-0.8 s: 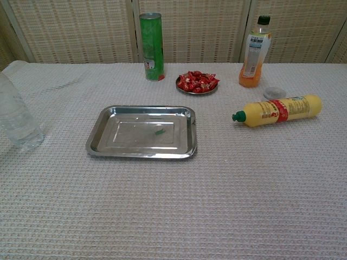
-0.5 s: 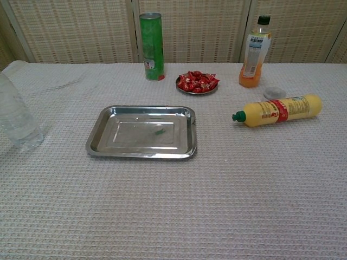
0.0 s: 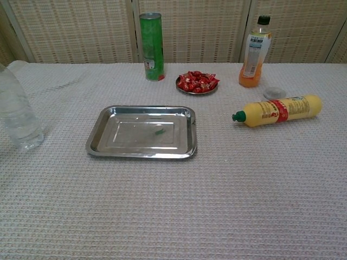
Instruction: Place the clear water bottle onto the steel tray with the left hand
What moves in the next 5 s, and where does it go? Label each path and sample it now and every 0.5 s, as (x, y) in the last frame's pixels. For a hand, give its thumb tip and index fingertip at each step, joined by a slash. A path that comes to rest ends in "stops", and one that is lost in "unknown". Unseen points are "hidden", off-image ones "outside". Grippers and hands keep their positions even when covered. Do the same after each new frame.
clear water bottle: (15, 107) (16, 105) (18, 103) (22, 101) (17, 102) hidden hidden (17, 53) (10, 42) (21, 66) (51, 78)
left robot hand: outside outside outside (28, 118)/(24, 86) (27, 116)/(33, 99) outside outside (21, 59)/(30, 36) (13, 50)/(22, 27) (31, 85)/(41, 64) (63, 98)/(72, 79)

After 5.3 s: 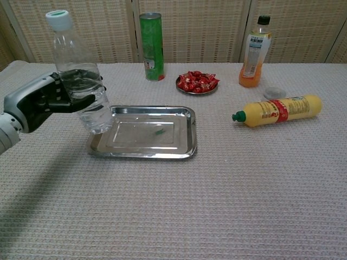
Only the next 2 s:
clear water bottle: (81, 79) (125, 94) (126, 99) (121, 96) (120, 97)
left robot hand: (94, 97)/(102, 78) (136, 114)/(137, 91) (134, 120)/(129, 86) (119, 120)/(117, 89) (91, 128)/(97, 92)

